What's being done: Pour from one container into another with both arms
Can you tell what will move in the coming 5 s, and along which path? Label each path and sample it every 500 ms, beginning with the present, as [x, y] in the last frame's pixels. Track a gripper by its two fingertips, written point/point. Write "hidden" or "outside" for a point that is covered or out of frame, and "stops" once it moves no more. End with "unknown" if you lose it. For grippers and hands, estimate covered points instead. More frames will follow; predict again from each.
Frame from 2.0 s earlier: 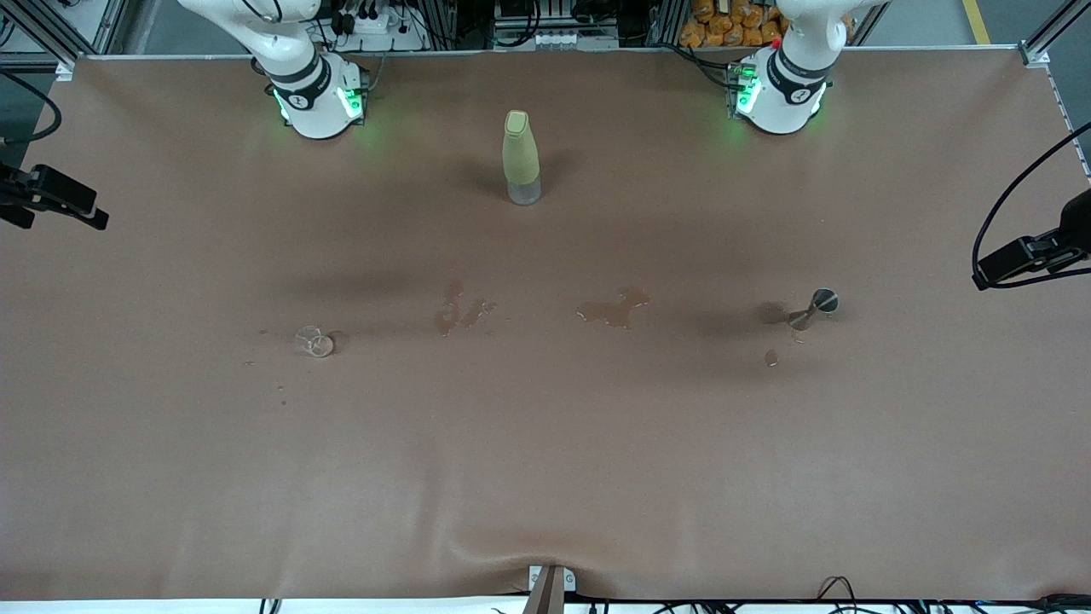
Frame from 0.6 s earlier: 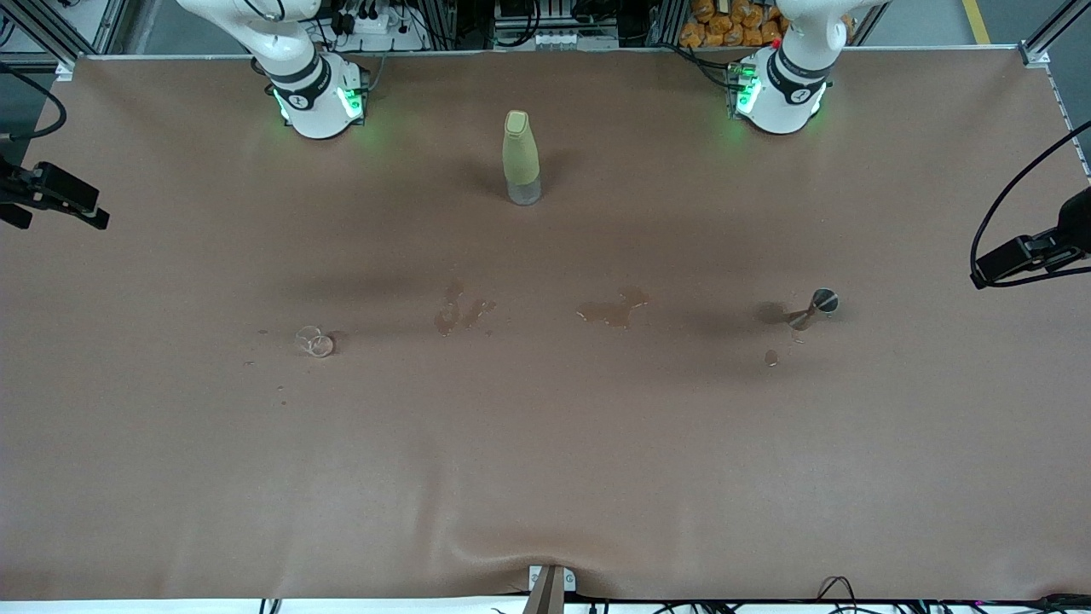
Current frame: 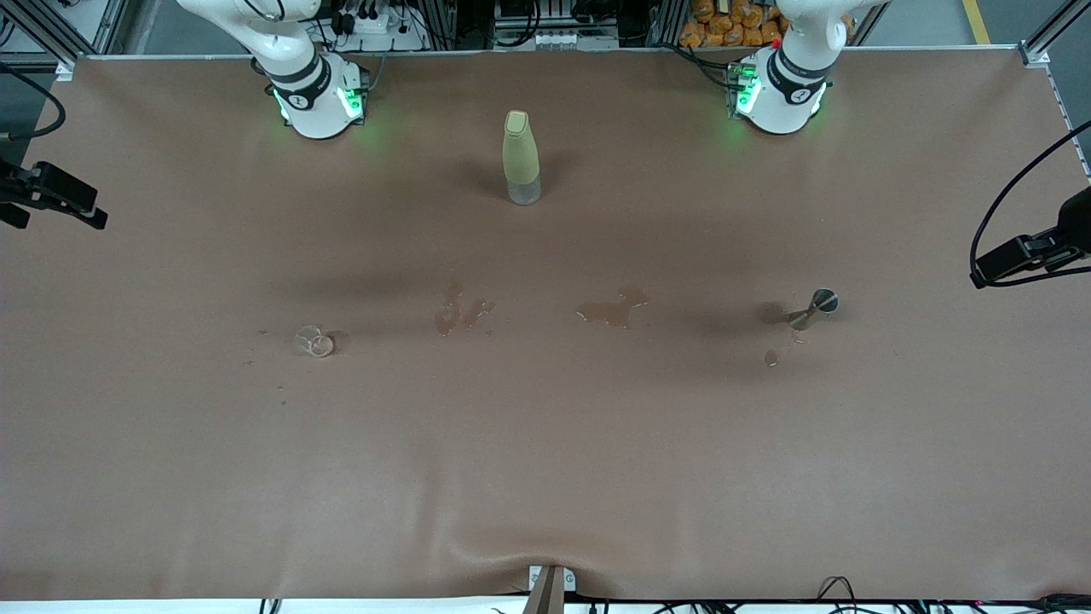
robot's right gripper: [30, 222]/[102, 223] [27, 222]/[100, 223] [24, 224]/[98, 221] [21, 224]/[95, 221] [20, 224]/[94, 220] [21, 223]/[95, 219] [2, 225]/[78, 212] outside/[20, 187] outside outside [75, 305]/[92, 252]

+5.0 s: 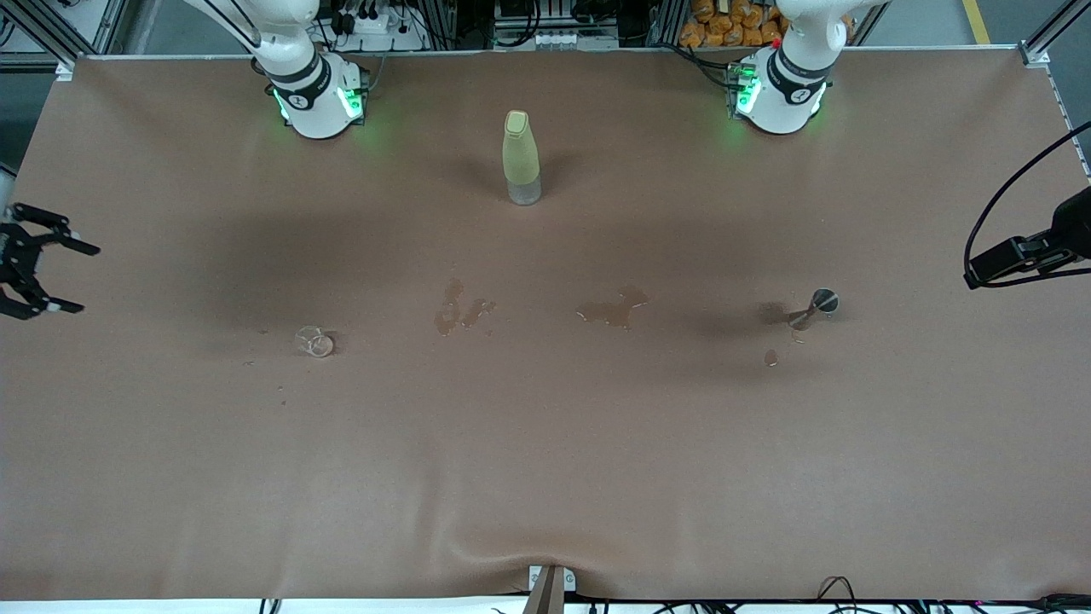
robot's left gripper: [976, 281]/[1041, 266] [940, 284]/[1001, 286] [951, 280]/[1006, 303] [938, 283]/[975, 325] [923, 277]/[946, 327] [891, 262]/[904, 313] [874, 260]/[879, 310] [848, 270]/[851, 316] [835, 276]/[839, 321] [825, 286]/[829, 325] [819, 292]/[823, 325]
robot's right gripper: [82, 308]/[98, 255] [164, 332]/[175, 285] [224, 339]/[236, 297] [252, 341]/[265, 300] [266, 348]/[281, 308] [272, 354]/[289, 314] [289, 360]/[305, 320] [307, 362]/[322, 321] [318, 362]/[333, 322] [327, 363]/[341, 322] [336, 356]/[345, 331]

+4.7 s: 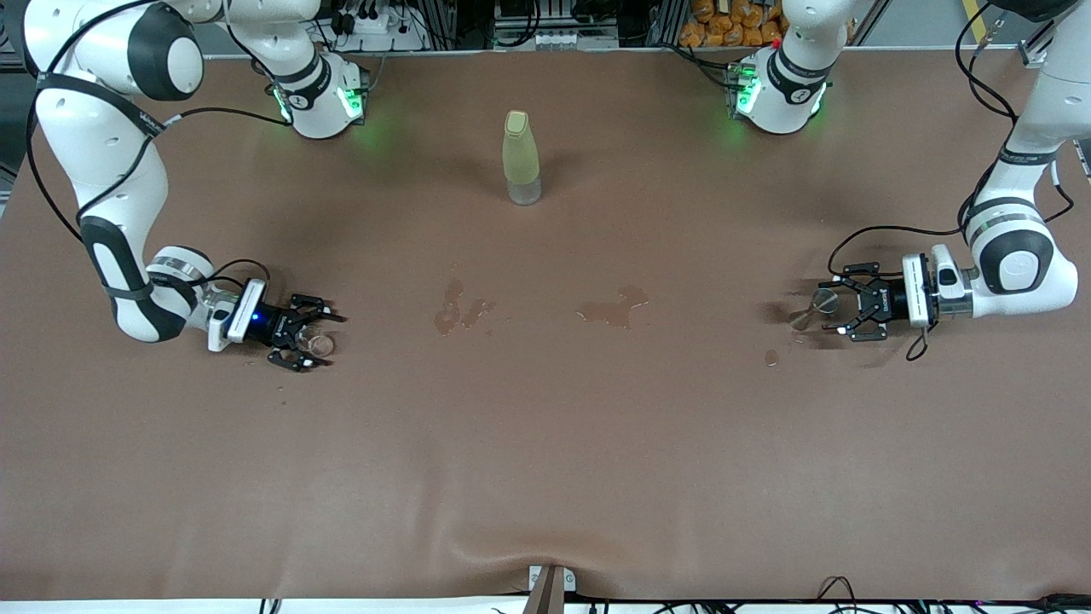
small clear glass cup: [315, 341] [315, 341] [315, 341] [309, 336] [279, 322] [240, 293] [222, 277] [245, 269] [294, 264] [360, 261] [428, 259]
metal jigger: [813, 310] [813, 310] [813, 310] [813, 310] [815, 317] [809, 322] [767, 338] [704, 347] [634, 344] [578, 335] [532, 325]
robot's left gripper: [823, 287]/[827, 326] [816, 294]/[820, 326] [813, 297]/[818, 329] [808, 303]/[812, 329] [809, 312]/[811, 325] [809, 320]/[811, 330] [767, 337]/[768, 348] [705, 350]/[707, 361] [631, 347]/[633, 358] [570, 333]/[572, 344] [528, 328]/[530, 338]
robot's right gripper: [328, 363]/[343, 322] [339, 352]/[344, 337] [341, 353]/[343, 346] [343, 349]/[345, 341] [317, 336]/[319, 328] [286, 305]/[288, 295] [270, 286]/[272, 276] [287, 281]/[288, 270] [342, 270]/[342, 261] [411, 269]/[410, 260] [472, 269]/[472, 260]

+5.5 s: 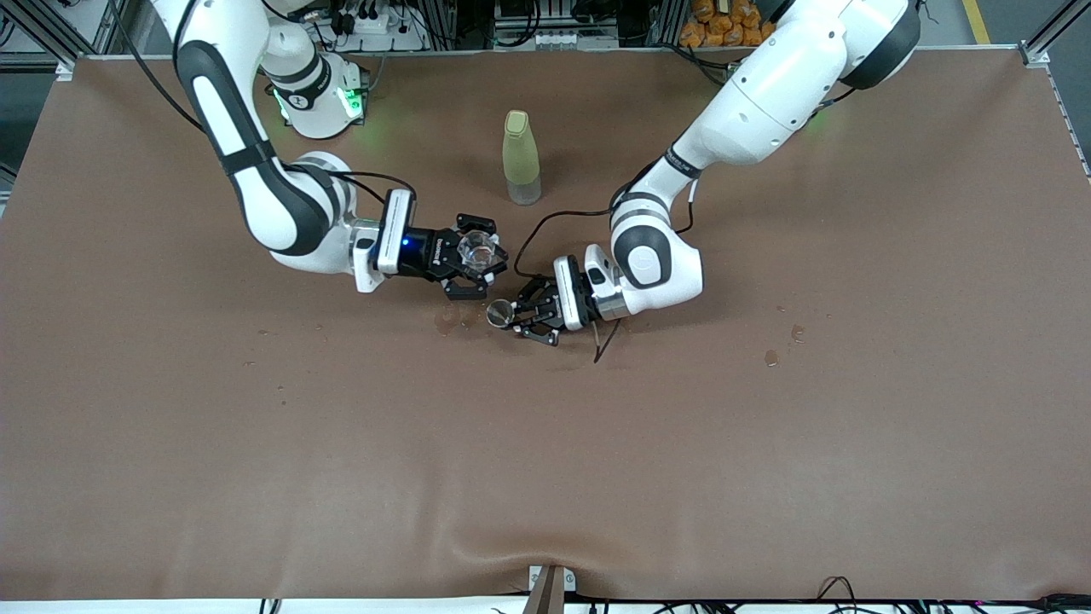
small clear glass cup: [479, 252] [484, 249] [491, 249] [501, 246] [505, 247] [508, 248] stops
robot's right gripper: [520, 265]/[521, 256] [523, 261]/[524, 252] [528, 262]/[529, 254] [540, 257]/[541, 249] [544, 254]/[545, 245] stops

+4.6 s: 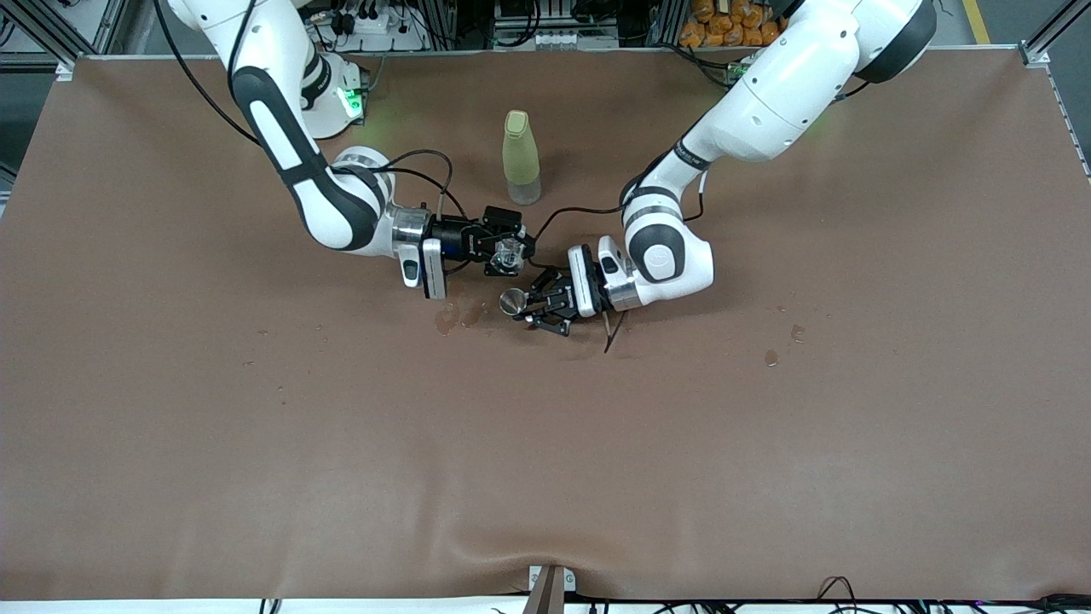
metal jigger: [515, 305] [516, 301] [516, 298] [516, 297] [515, 296] [516, 294] [516, 292] [519, 292] [519, 290] [520, 287] [519, 279]
robot's left gripper: [513, 308]/[514, 318] [514, 304]/[516, 314] [516, 302]/[518, 312] [514, 299]/[515, 309] [513, 299]/[515, 309] [512, 294]/[514, 304] [516, 295]/[517, 305] [516, 295]/[518, 305] [519, 294]/[521, 304] [519, 290]/[521, 300] [518, 278]/[519, 288]

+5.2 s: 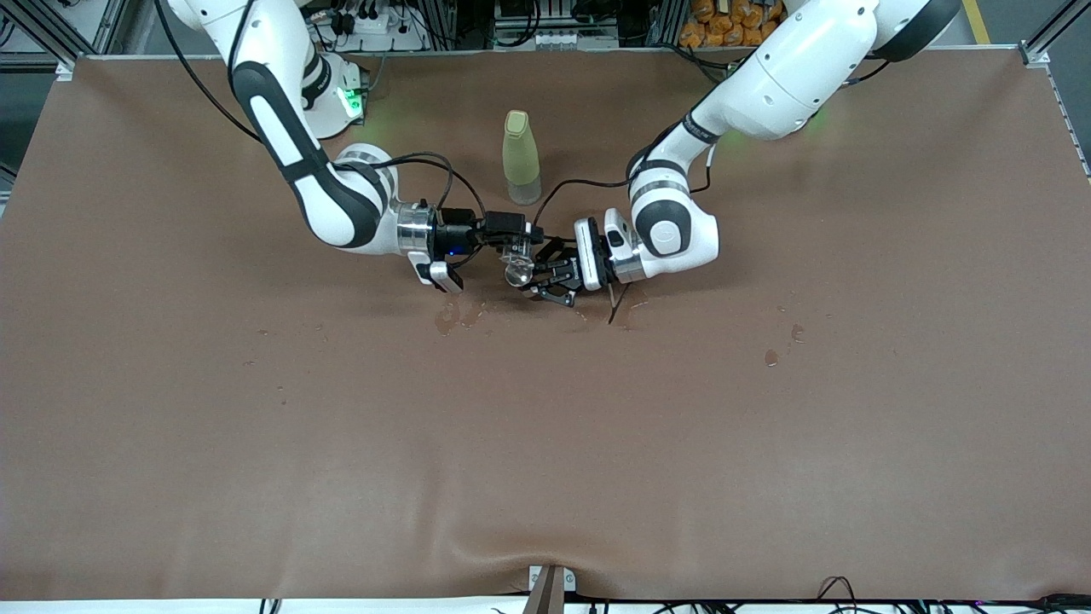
small clear glass cup: [516, 256] [487, 266] [413, 297] [330, 308] [269, 306] [256, 300] [264, 295] [266, 288] [272, 290] [276, 297] [278, 302]
metal jigger: [520, 278] [533, 289] [587, 327] [636, 334] [695, 325] [763, 308] [805, 293] [815, 302] stops
robot's left gripper: [518, 278]/[520, 288] [527, 288]/[529, 298] [581, 331]/[584, 342] [630, 339]/[634, 350] [685, 331]/[688, 341] [760, 307]/[763, 318] [799, 295]/[801, 305] [811, 301]/[813, 311] stops
robot's right gripper: [556, 236]/[556, 233] [533, 260]/[533, 253] [461, 299]/[461, 290] [373, 320]/[375, 310] [308, 328]/[311, 319] [285, 315]/[288, 306] [300, 310]/[302, 303] [300, 300]/[301, 293] [308, 300]/[309, 293] [307, 308]/[309, 301] [313, 313]/[313, 307]

